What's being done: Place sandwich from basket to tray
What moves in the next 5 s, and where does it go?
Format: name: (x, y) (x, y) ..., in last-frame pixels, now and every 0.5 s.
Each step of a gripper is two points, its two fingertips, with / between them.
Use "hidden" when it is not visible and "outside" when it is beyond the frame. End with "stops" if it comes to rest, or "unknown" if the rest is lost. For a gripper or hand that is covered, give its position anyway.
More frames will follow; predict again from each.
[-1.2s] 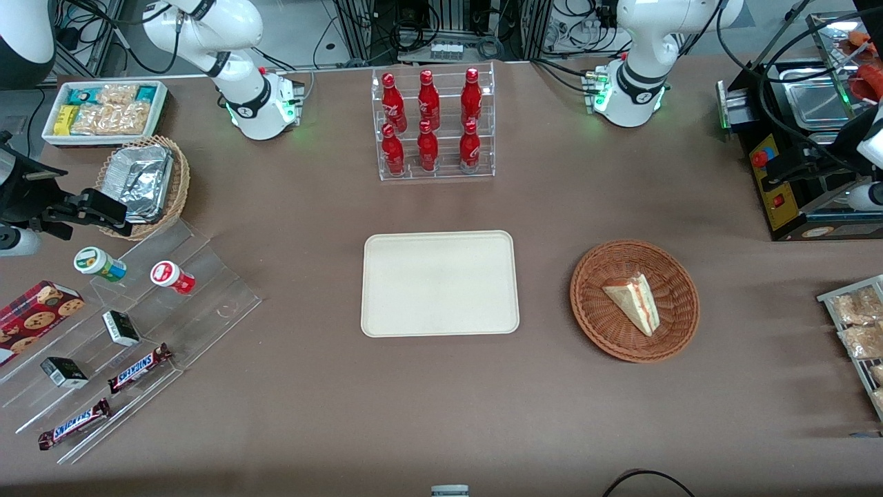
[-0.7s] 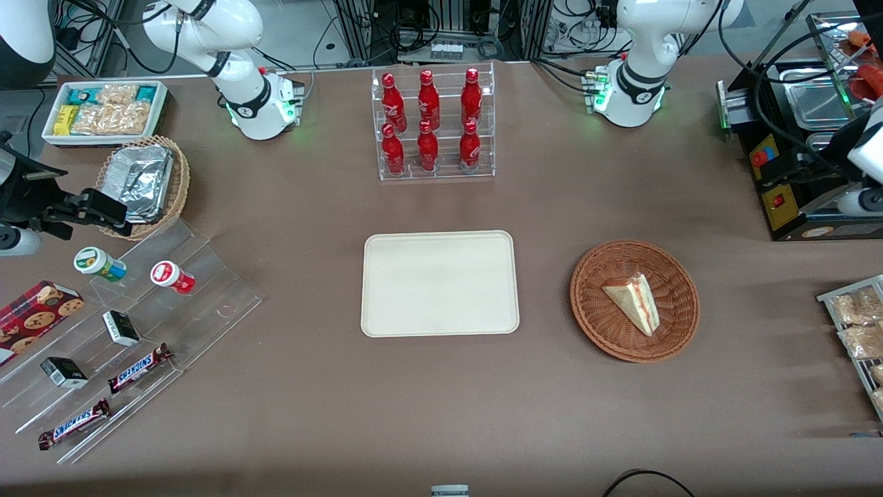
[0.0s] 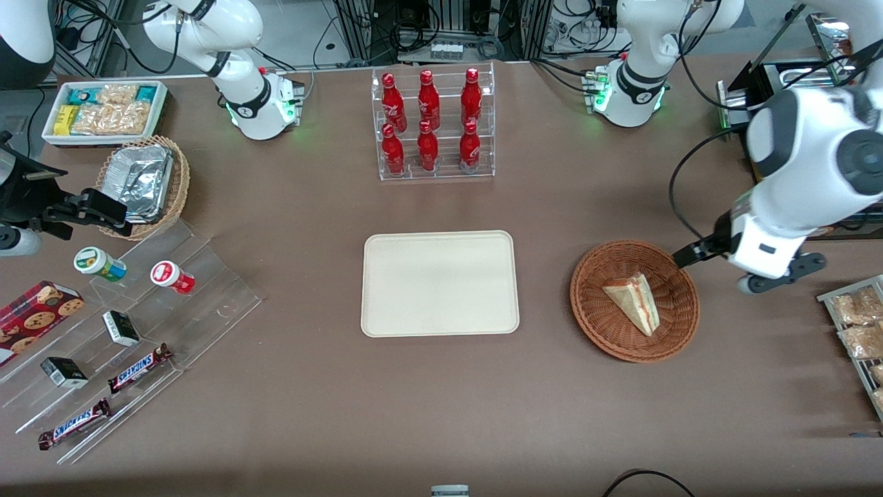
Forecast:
triangular wrapped sandwich: (635, 302) (635, 302) (635, 302) (635, 302) (637, 295) (594, 285) (497, 289) (450, 289) (437, 285) stops
gripper: (679, 264)/(721, 247) (636, 287)/(668, 265) (625, 292)/(653, 271) (627, 296)/(645, 282) (635, 287)/(642, 282) (595, 257)/(601, 254) (492, 263)/(499, 262) (439, 269)/(445, 269) (433, 268)/(442, 268) (420, 264)/(457, 261) (510, 249)/(558, 235)

